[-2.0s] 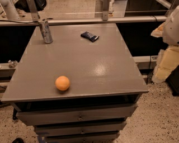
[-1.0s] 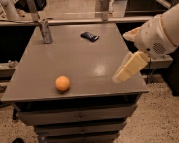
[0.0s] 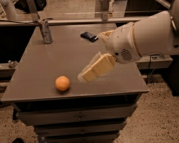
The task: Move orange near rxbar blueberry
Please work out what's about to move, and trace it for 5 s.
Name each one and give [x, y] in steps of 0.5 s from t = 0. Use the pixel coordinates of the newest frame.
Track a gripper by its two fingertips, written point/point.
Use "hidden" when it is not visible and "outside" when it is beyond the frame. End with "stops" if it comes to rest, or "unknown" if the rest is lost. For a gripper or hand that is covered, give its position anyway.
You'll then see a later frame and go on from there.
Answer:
orange: [63, 83] [63, 83] [63, 83] [63, 83] [63, 83] [63, 83] [63, 83] [63, 83] [64, 81] [68, 76] [72, 68]
robot gripper: [79, 78]/[98, 35] [81, 85]/[98, 42] [83, 97]/[96, 55] [80, 100]/[93, 60] [75, 101]/[89, 64] [67, 102]/[83, 66] [58, 101]/[76, 65] [54, 96]/[70, 66] [56, 88]/[68, 68] [61, 80]/[68, 67] [66, 72]/[73, 59]

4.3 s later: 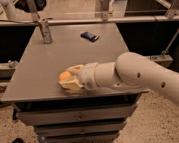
orange: [66, 78] [71, 71] [76, 63] [82, 58] [88, 53] [99, 42] [104, 33] [104, 31] [104, 32] [103, 32] [102, 34]
robot gripper: [60, 82]/[67, 70] [64, 75]/[71, 62] [69, 67]/[76, 54] [75, 62]/[83, 49] [82, 57]/[89, 45] [92, 45]/[99, 35] [98, 36]/[106, 27] [99, 34]/[107, 25] [99, 34]/[106, 26] [98, 34]/[105, 27] [97, 36]/[104, 28]

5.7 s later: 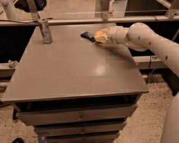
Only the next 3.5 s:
robot gripper: [95, 37]/[102, 30] [95, 37]/[102, 30] [96, 37]/[104, 30] [92, 42]/[111, 27] [92, 43]/[115, 26] [95, 44]/[118, 25] [101, 45]/[124, 25] [109, 50]/[129, 26]

